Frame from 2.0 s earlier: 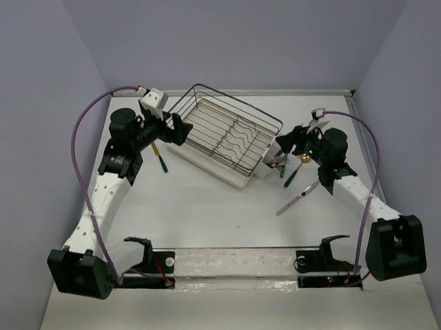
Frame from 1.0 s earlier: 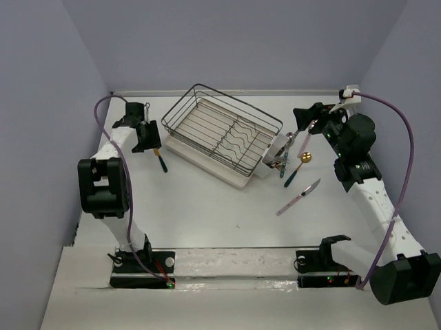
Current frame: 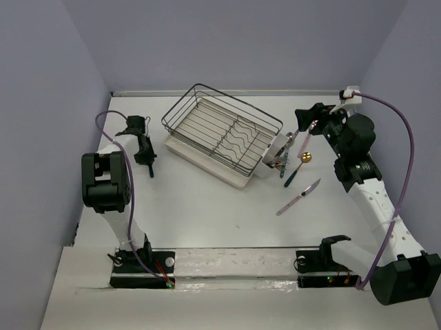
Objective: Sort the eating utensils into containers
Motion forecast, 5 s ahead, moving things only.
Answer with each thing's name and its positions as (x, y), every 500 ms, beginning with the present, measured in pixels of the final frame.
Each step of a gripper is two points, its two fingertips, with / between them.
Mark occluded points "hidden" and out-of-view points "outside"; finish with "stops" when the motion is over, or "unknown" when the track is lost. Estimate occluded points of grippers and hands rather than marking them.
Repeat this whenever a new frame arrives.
gold knife with dark green handle: (148, 158) (125, 126) (167, 83) (193, 82) (197, 84) (210, 86) (276, 79) (283, 117) (282, 128) (281, 134) (280, 143)
robot's left gripper: (151, 163)/(152, 163) (128, 133)/(129, 132) (166, 94)/(167, 94) (192, 92)/(193, 93) (195, 95)/(197, 96) (185, 92)/(205, 105) (175, 109)/(200, 123) stops
robot's right gripper: (296, 109)/(313, 108) (291, 98)/(304, 96) (231, 75)/(242, 67) (197, 88)/(205, 80) (190, 89)/(195, 87) (190, 87)/(190, 87) (267, 79)/(267, 79) (279, 117)/(279, 117) (279, 128)/(279, 128) (278, 133)/(280, 133) (276, 128)/(286, 128)

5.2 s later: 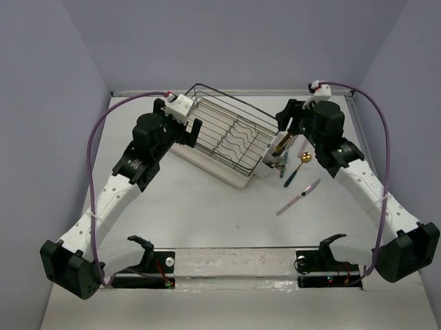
silver knife with pink handle: (299, 197) (299, 197) (299, 197) (299, 197) (299, 196) (297, 195) (315, 174) (343, 115) (300, 108) (283, 126) (281, 133)
robot's left gripper: (176, 112)/(200, 125) (170, 117)/(194, 129) (162, 121)/(187, 131) (160, 129)/(185, 138) (158, 132)/(183, 140) (157, 132)/(181, 140) (153, 131)/(177, 139) (148, 120)/(174, 128) stops
robot's right gripper: (277, 114)/(293, 114) (322, 89)/(340, 94) (317, 136)/(329, 143) (291, 176)/(303, 183) (289, 195)/(301, 203) (294, 198)/(294, 198) (310, 180)/(310, 180) (339, 119)/(339, 119) (293, 114)/(293, 114) (281, 131)/(281, 131) (278, 138)/(278, 138)

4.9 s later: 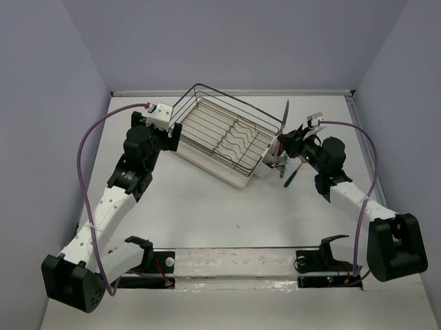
silver knife with pink handle: (281, 130) (282, 141) (286, 145) stops
silver spoon with pink handle: hidden hidden (309, 136) (309, 136) (309, 136) (309, 136) (311, 130) (310, 85) (288, 98) (287, 100) (309, 86)
robot's left gripper: (148, 121)/(174, 129) (149, 124)/(174, 131) (149, 125)/(174, 133) (148, 130)/(174, 137) (144, 131)/(170, 138) (141, 131)/(167, 137) stops
robot's right gripper: (278, 136)/(278, 136) (274, 141)/(284, 136) (295, 85)/(312, 82) (323, 102)/(336, 110) (307, 134)/(316, 138) (309, 139)/(314, 140) (314, 134)/(314, 134) (302, 85)/(302, 85) (287, 100)/(287, 100) (286, 100)/(286, 100) (307, 86)/(307, 86)

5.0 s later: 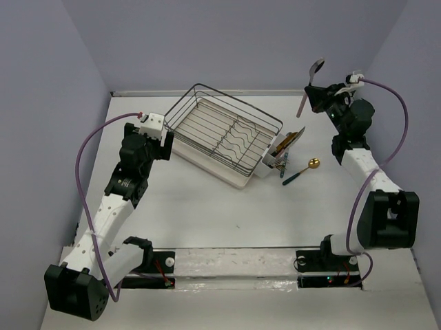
silver spoon with pink handle: (309, 86) (296, 110) (293, 116) (291, 117) (292, 121) (285, 127) (280, 133) stops
silver spoon with teal handle: (286, 154) (286, 154) (286, 154) (286, 154) (286, 154) (286, 154) (286, 154) (286, 154) (286, 154) (290, 154) (299, 153)
robot's left gripper: (140, 134)/(165, 140) (140, 134)/(165, 140) (141, 132)/(167, 138) (141, 130)/(167, 137) (141, 130)/(167, 137) (141, 130)/(167, 137) (139, 134)/(165, 140) (139, 142)/(165, 148) stops
robot's right gripper: (307, 86)/(307, 86) (296, 107)/(296, 107) (291, 116)/(291, 116) (291, 115)/(291, 115) (289, 120)/(291, 119) (288, 118)/(294, 116) (324, 101)/(336, 111) (293, 150)/(302, 155) (285, 151)/(294, 155) (288, 148)/(293, 151) (299, 150)/(300, 151)

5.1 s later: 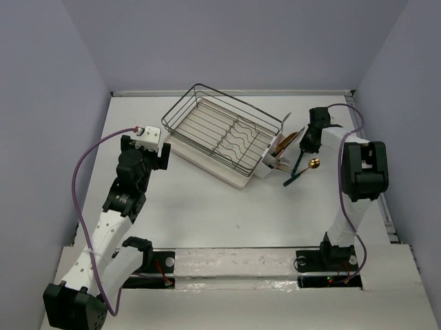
silver spoon with teal handle: (302, 153) (318, 124) (310, 104) (299, 107) (296, 108) (295, 105) (300, 102) (304, 108) (305, 112) (304, 111) (296, 115)
robot's right gripper: (304, 150)/(305, 150) (321, 115)/(322, 116) (306, 100)/(307, 100) (300, 95)/(301, 95) (296, 100)/(297, 100) (295, 96)/(295, 96) (304, 93)/(305, 92) (305, 106)/(306, 106) (306, 105)/(307, 105) (306, 103)/(306, 103) (298, 109)/(298, 109)

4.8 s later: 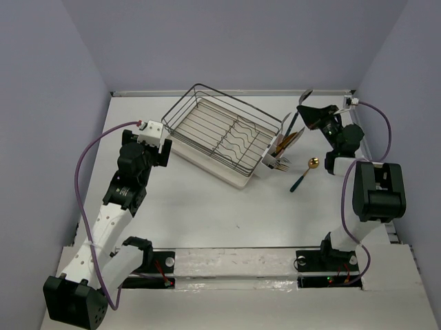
silver spoon with teal handle: (297, 113) (294, 119) (287, 132) (290, 135) stops
gold spoon with dark green handle: (305, 174) (305, 174) (305, 174) (305, 174) (305, 174) (305, 174) (305, 174) (305, 174) (305, 173) (312, 165) (329, 129)
robot's left gripper: (136, 139)/(162, 145) (136, 139)/(162, 145) (136, 139)/(162, 145) (135, 139)/(161, 145) (134, 140)/(160, 146) (136, 148)/(162, 153) (137, 148)/(162, 153) (134, 151)/(160, 155) (132, 154)/(157, 157) stops
robot's right gripper: (299, 105)/(300, 105) (295, 113)/(295, 113) (291, 116)/(295, 115) (297, 101)/(306, 96) (338, 87)/(353, 102) (317, 164)/(326, 177) (295, 177)/(306, 188) (303, 173)/(308, 178) (304, 175)/(304, 175) (312, 166)/(312, 166) (331, 122)/(331, 122)

